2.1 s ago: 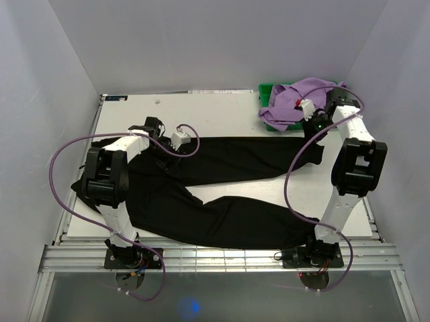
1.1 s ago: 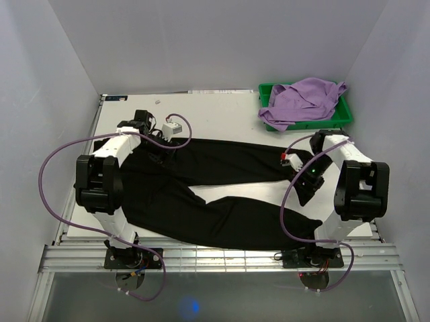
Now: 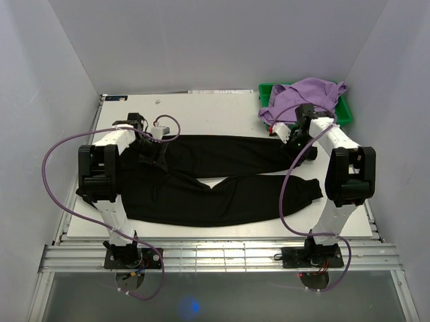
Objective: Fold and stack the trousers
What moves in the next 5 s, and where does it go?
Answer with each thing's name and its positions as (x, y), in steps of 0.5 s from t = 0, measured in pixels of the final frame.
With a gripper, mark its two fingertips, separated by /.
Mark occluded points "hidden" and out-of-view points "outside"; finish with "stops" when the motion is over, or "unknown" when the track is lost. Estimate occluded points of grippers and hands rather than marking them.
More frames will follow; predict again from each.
black trousers: (195, 180) (195, 180) (200, 187) (201, 187) (202, 187) (202, 187) (202, 186) (202, 186) (202, 186) stops
robot's left gripper: (156, 168)/(167, 171) (150, 157)/(162, 160) (157, 169)/(167, 171) (122, 109)/(136, 117) (107, 131)/(115, 136) (111, 142)/(115, 147) (113, 145)/(113, 145) stops
robot's right gripper: (292, 167)/(299, 155) (282, 164)/(288, 156) (302, 178)/(310, 169) (309, 140)/(318, 128) (304, 151)/(310, 140) (301, 157)/(306, 148) (300, 153)/(301, 152) (309, 153)/(313, 146) (305, 197)/(306, 196) (314, 194)/(317, 189) (308, 133)/(313, 125)

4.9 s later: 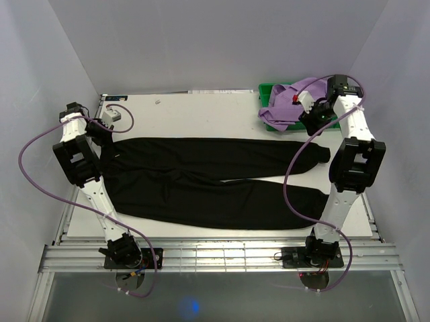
black trousers: (203, 182) (203, 182) (203, 182) (207, 179) (213, 180) (224, 193) (222, 193) (217, 194) (215, 196) (214, 196) (212, 193)
robot's left gripper: (114, 146)/(114, 146) (114, 146)/(114, 146) (114, 145)/(114, 145) (114, 137)/(114, 137) (101, 134)/(101, 134) (107, 186)/(107, 186) (97, 167)/(97, 167) (99, 179)/(100, 181) (82, 161)/(89, 170) (105, 151)/(110, 159) (135, 178)/(139, 180)
robot's right gripper: (309, 135)/(314, 127) (303, 142)/(308, 134) (303, 145)/(303, 144) (315, 133)/(315, 132) (326, 159)/(326, 159) (321, 217)/(321, 216) (333, 179)/(333, 179) (324, 228)/(324, 216) (341, 205)/(340, 181) (316, 178)/(316, 166) (299, 199)/(299, 194)

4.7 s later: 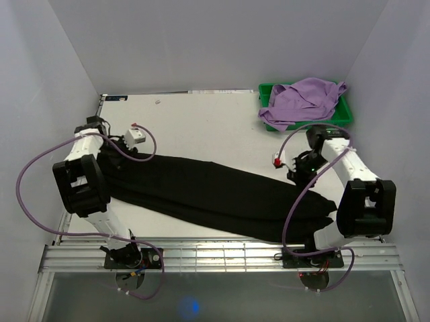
black trousers: (214, 196) (211, 190) (211, 170) (211, 170) (211, 170) (211, 170) (211, 170) (211, 170) (210, 170) (213, 168) (210, 172)
robot's left gripper: (129, 161)/(133, 168) (136, 176)/(140, 177) (138, 169)/(144, 169) (136, 164)/(142, 167) (134, 165)/(139, 169) (134, 165)/(140, 169) (133, 163)/(140, 167) (132, 165)/(139, 169) (107, 152)/(114, 152) (113, 175)/(116, 173) (113, 175)/(116, 173)
robot's right gripper: (299, 190)/(299, 183) (296, 178)/(297, 174) (294, 158)/(296, 149) (321, 162)/(323, 149) (320, 159)/(321, 140) (342, 137)/(360, 130) (315, 150)/(329, 162) (315, 146)/(322, 155) (317, 145)/(317, 145) (325, 136)/(325, 136) (339, 146)/(339, 147)

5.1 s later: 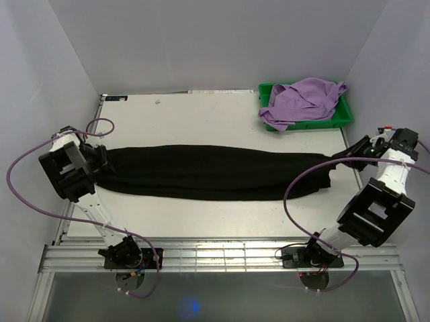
robot's left gripper: (113, 175)/(116, 173) (114, 173)/(120, 171) (126, 168)/(130, 173) (146, 180)/(149, 187) (150, 183)/(150, 183) (144, 174)/(144, 174) (142, 194)/(142, 196) (134, 163)/(139, 172) (171, 122)/(178, 126) (193, 154)/(196, 154) (191, 152)/(191, 152)
robot's right gripper: (334, 157)/(334, 157) (330, 170)/(330, 170) (331, 170)/(331, 170) (330, 173)/(330, 173) (330, 174)/(330, 174) (331, 174)/(331, 175) (332, 175)/(332, 176) (335, 160)/(353, 167) (294, 152)/(301, 150) (299, 179)/(304, 176) (301, 183)/(305, 180)

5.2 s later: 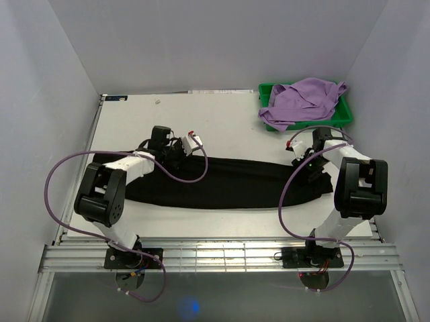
black trousers: (206, 182) (207, 176) (209, 175) (209, 175) (209, 175) (224, 174) (214, 173) (208, 173) (206, 173) (204, 173) (202, 172)
robot's left gripper: (189, 157)/(189, 157) (172, 125)/(183, 137) (128, 154)/(146, 159) (130, 152)/(148, 156) (127, 150)/(146, 154) (130, 151)/(148, 154) (136, 155)/(152, 157) (137, 163)/(154, 164) (139, 169)/(156, 170) (144, 171)/(162, 172) (146, 173)/(164, 174)
robot's right gripper: (303, 185)/(306, 182) (305, 185)/(313, 179) (322, 153)/(343, 150) (321, 174)/(337, 181) (322, 177)/(327, 179) (346, 171)/(347, 172) (307, 150)/(308, 150) (277, 152)/(278, 153) (255, 160)/(257, 160) (241, 157)/(242, 157) (226, 157)/(231, 157)

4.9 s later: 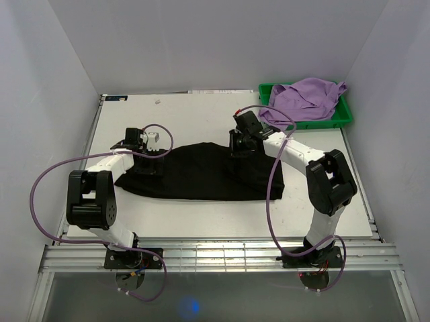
robot's left gripper: (146, 173)/(164, 174) (157, 157)/(174, 159) (187, 150)/(201, 149) (193, 154)/(206, 150) (207, 156)/(222, 155) (209, 168)/(222, 167) (213, 164)/(213, 164) (202, 171)/(202, 171) (194, 171)/(200, 170) (201, 145)/(209, 148) (206, 176)/(211, 173)
robot's right gripper: (228, 157)/(231, 157) (212, 153)/(228, 152) (257, 156)/(259, 156) (233, 174)/(234, 173) (262, 154)/(270, 151) (274, 167)/(284, 162) (274, 169)/(287, 162) (267, 173)/(276, 168) (266, 175)/(272, 172) (254, 164)/(257, 162) (249, 183)/(253, 182)

